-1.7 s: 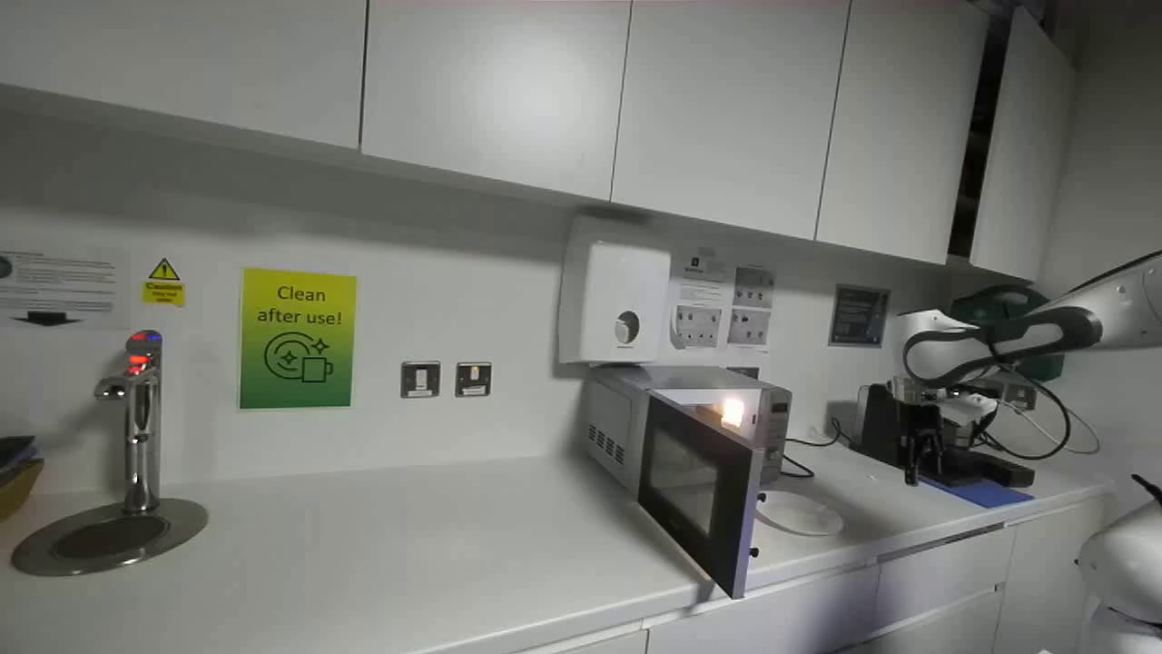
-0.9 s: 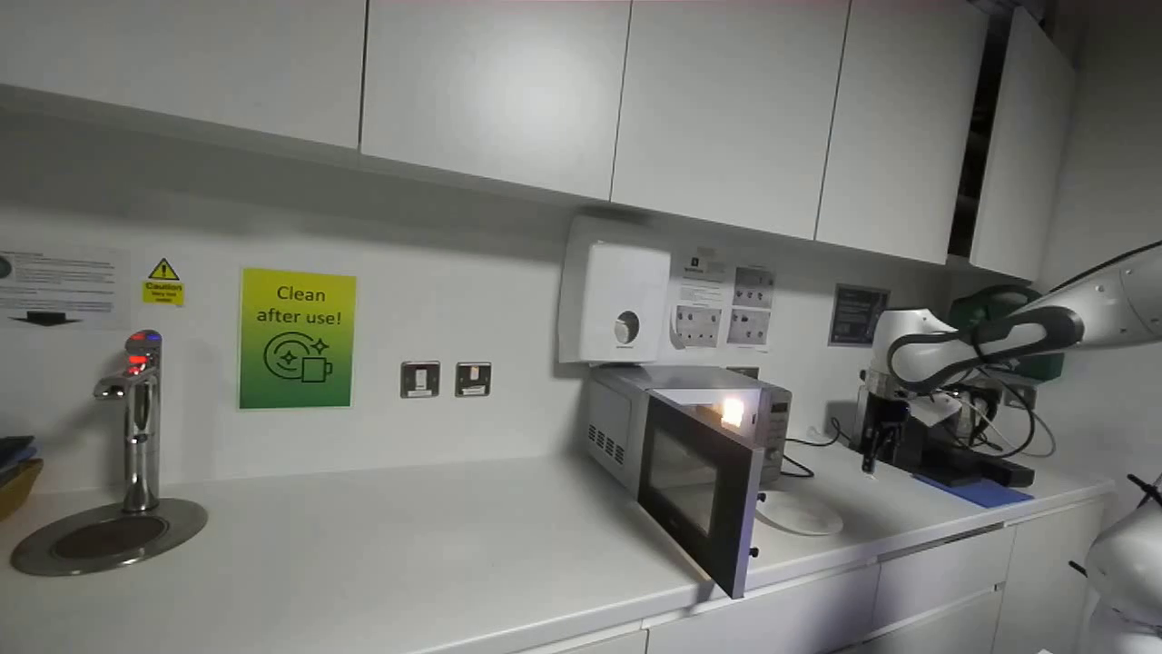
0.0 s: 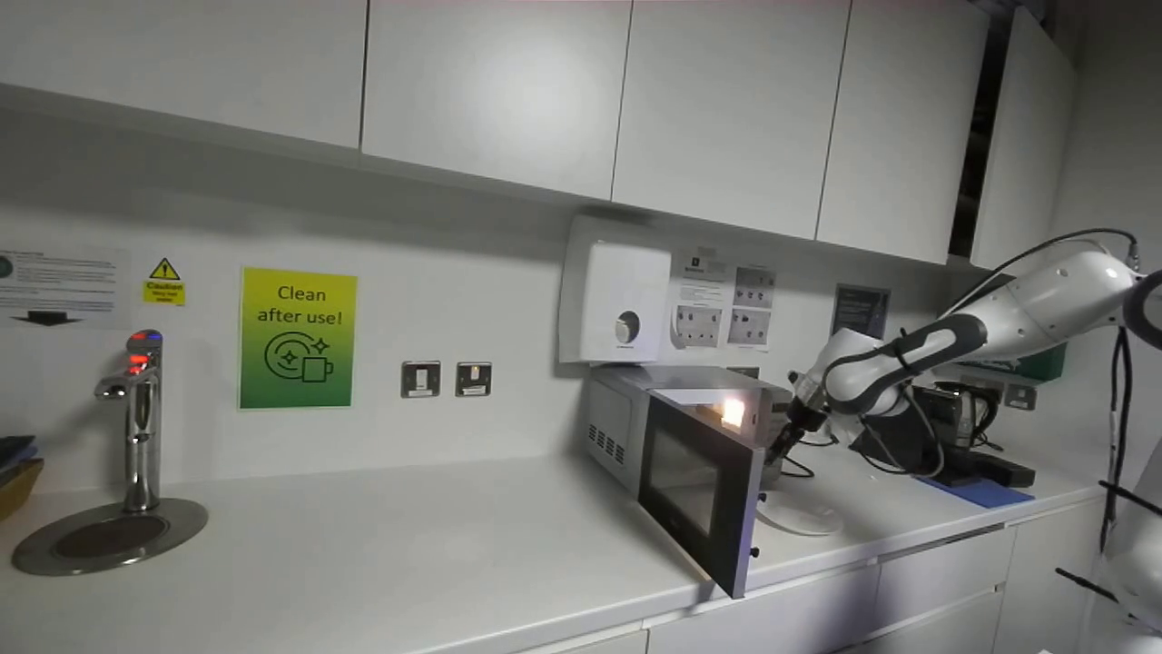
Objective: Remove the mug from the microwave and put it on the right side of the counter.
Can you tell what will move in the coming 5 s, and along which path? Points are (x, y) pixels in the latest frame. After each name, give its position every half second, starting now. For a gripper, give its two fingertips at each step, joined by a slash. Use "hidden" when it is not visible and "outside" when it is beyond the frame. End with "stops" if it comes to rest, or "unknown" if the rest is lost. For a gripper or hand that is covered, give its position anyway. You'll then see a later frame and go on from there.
gripper: (779, 454)/(767, 465) (751, 452)/(740, 466) (746, 454)/(734, 469) (746, 450)/(733, 465) (737, 440)/(721, 453) (733, 443)/(716, 456) (729, 429)/(712, 441) (714, 432)/(696, 443) (711, 425)/(692, 434) stops

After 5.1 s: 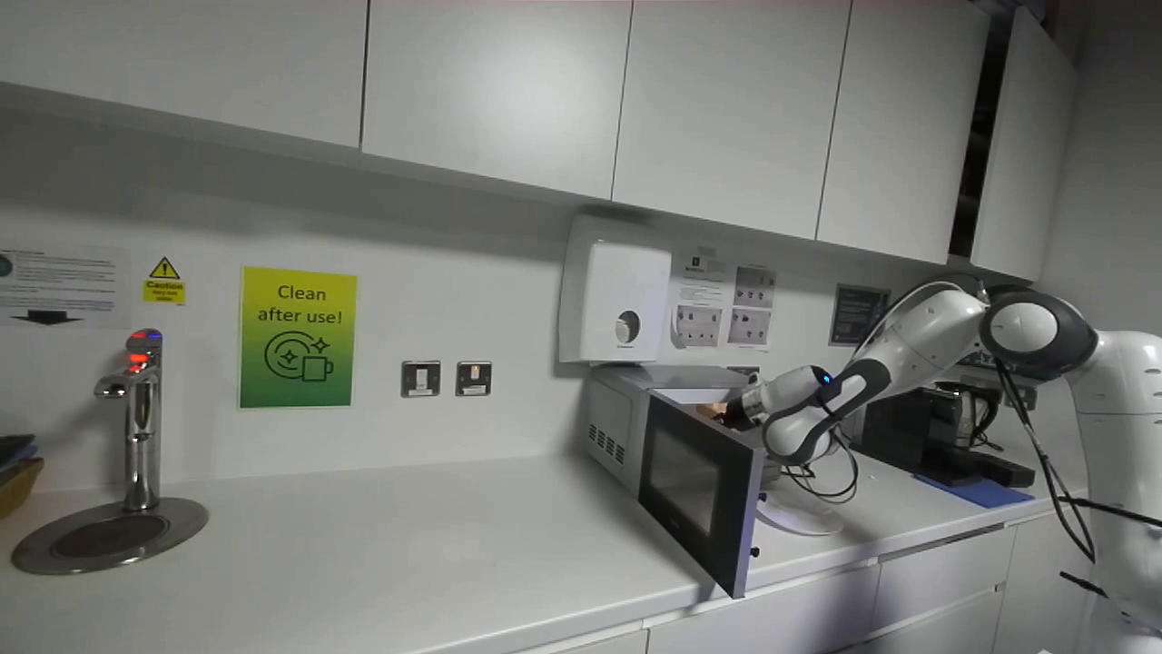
gripper: (705, 430)/(689, 434) (695, 432)/(691, 433) (694, 433)/(690, 434) (697, 436)/(693, 437) (707, 439)/(703, 440) (711, 437)/(707, 438) (710, 436)/(706, 438) (709, 434)/(705, 436) (707, 427)/(704, 429) (709, 424)/(706, 425) (720, 426)/(717, 428)

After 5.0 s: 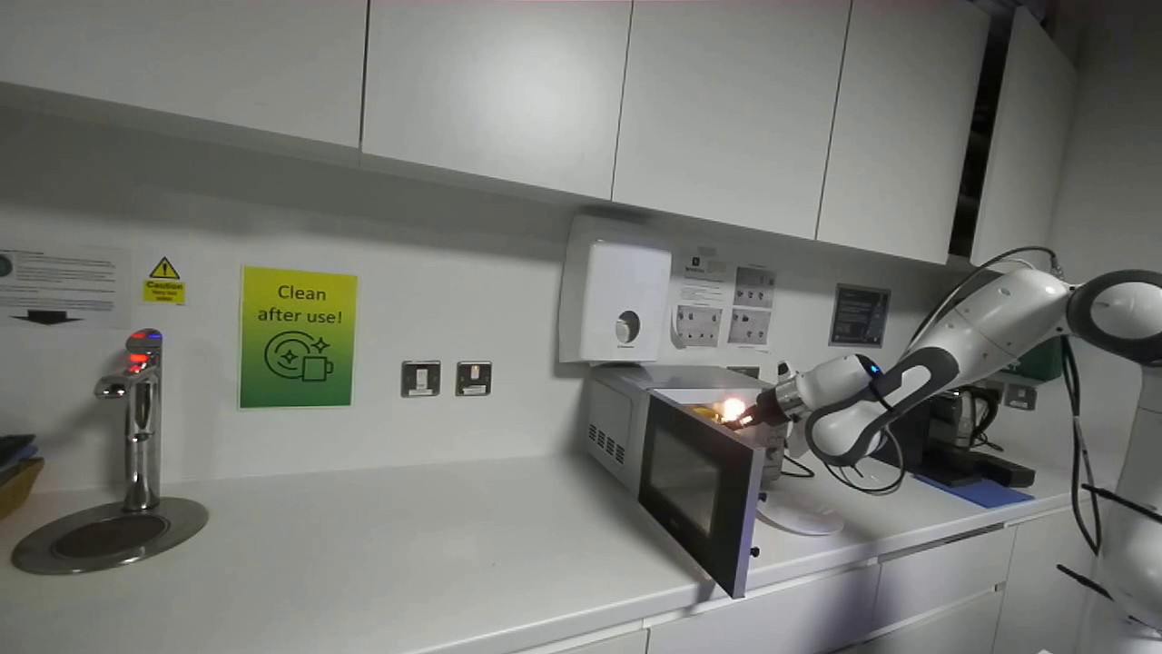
white and yellow mug: (706, 432) (717, 444) (727, 436) (738, 425) (748, 416) (753, 410) (746, 432) (742, 451) (750, 450) (769, 436) (787, 420)
gripper: (720, 426)/(717, 428) (735, 436)/(732, 438) (752, 445)/(749, 447) (765, 426)/(762, 428) (773, 410)/(769, 411) (776, 405)/(772, 406) (770, 426)/(767, 427) (765, 447)/(761, 448) (771, 439)/(767, 441) (792, 426)/(787, 427) (809, 413)/(803, 413)

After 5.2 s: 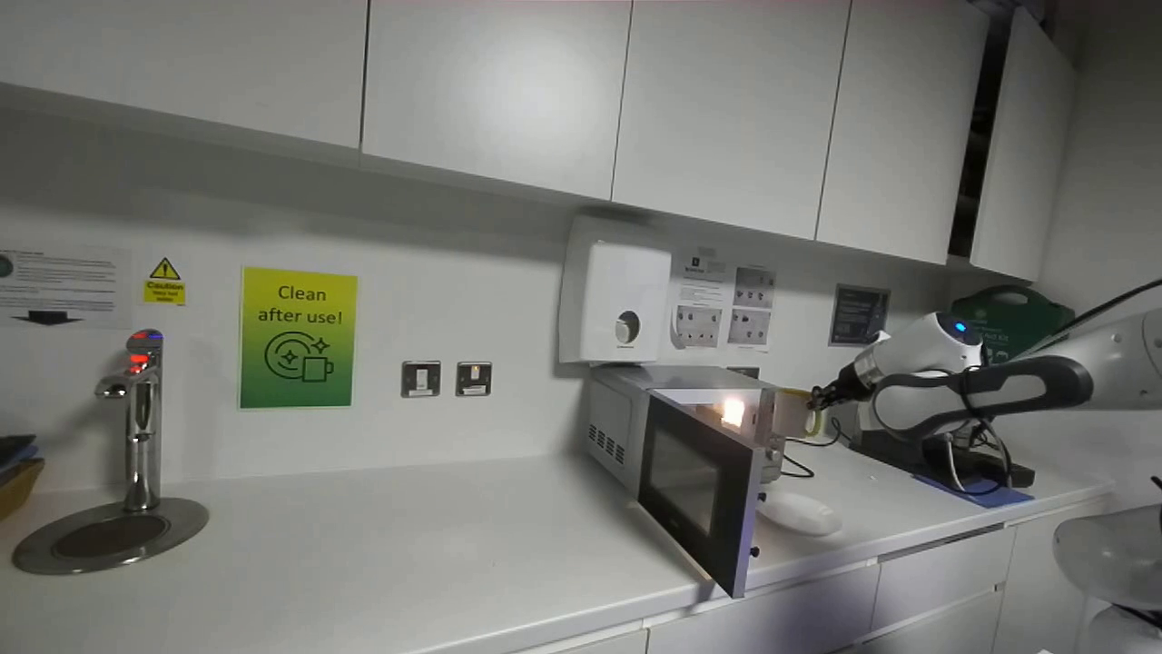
white and yellow mug: (793, 414) (796, 415) (798, 416) (812, 411) (836, 408) (855, 411) (855, 414) (856, 426) (869, 433) (882, 441) (896, 452)
gripper: (815, 406)/(809, 406) (821, 403)/(814, 403) (820, 410)/(814, 410) (833, 404)/(826, 404) (860, 400)/(853, 400) (876, 403)/(869, 403) (874, 408)/(866, 407) (874, 418)/(867, 418) (885, 425)/(878, 424) (897, 435)/(889, 434) (912, 446)/(905, 445)

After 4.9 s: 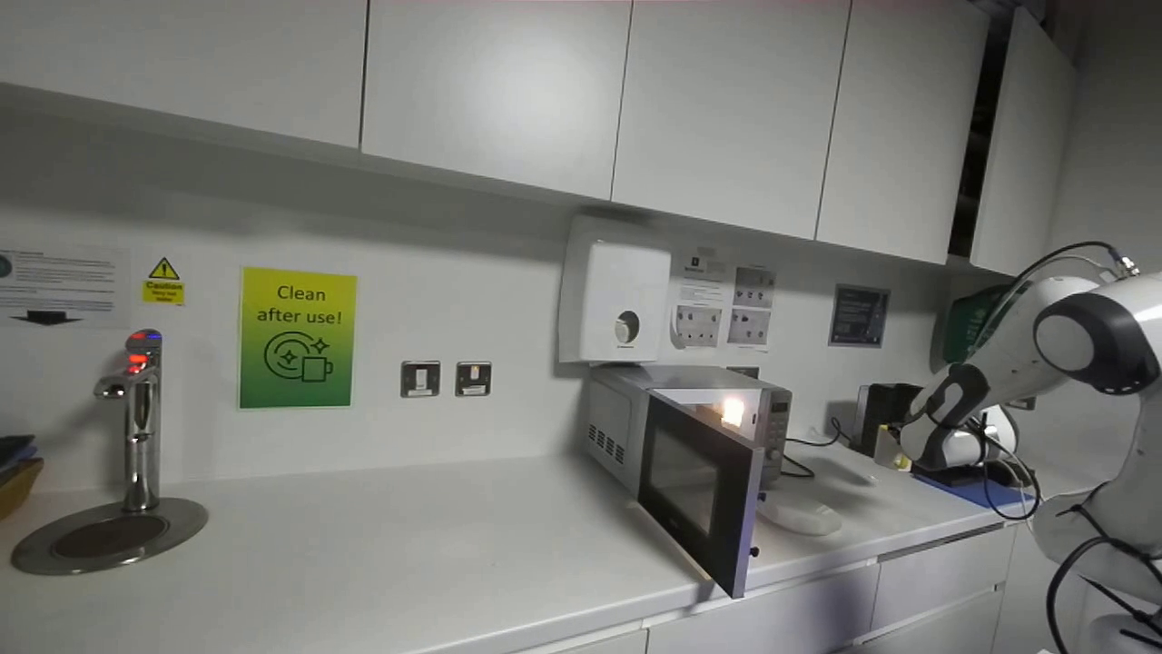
white and yellow mug: (891, 449) (906, 462) (906, 468) (906, 473) (907, 477) (905, 471) (899, 463) hidden hidden hidden hidden
gripper: (907, 442)/(900, 442) (920, 456)/(912, 455) (918, 463)/(910, 461) (918, 468)/(910, 467) (920, 472)/(912, 470) (914, 465)/(907, 463) (910, 455)/(903, 454) (907, 461)/(899, 460) (910, 472)/(902, 471) (914, 479)/(906, 478) (917, 480)/(906, 478)

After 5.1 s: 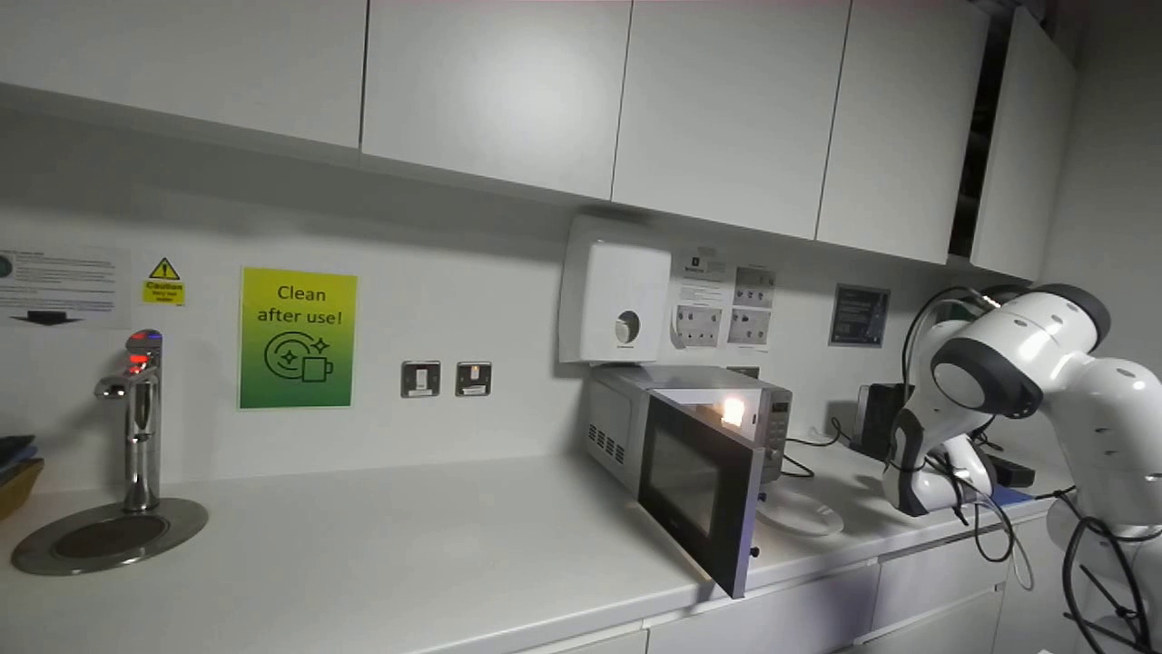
gripper: (922, 480)/(904, 477) (938, 483)/(898, 476) (934, 478)/(893, 468) (919, 461)/(878, 451) (902, 445)/(862, 437) (905, 446)/(866, 441) (903, 448)/(868, 445) (892, 449)/(868, 448) stops

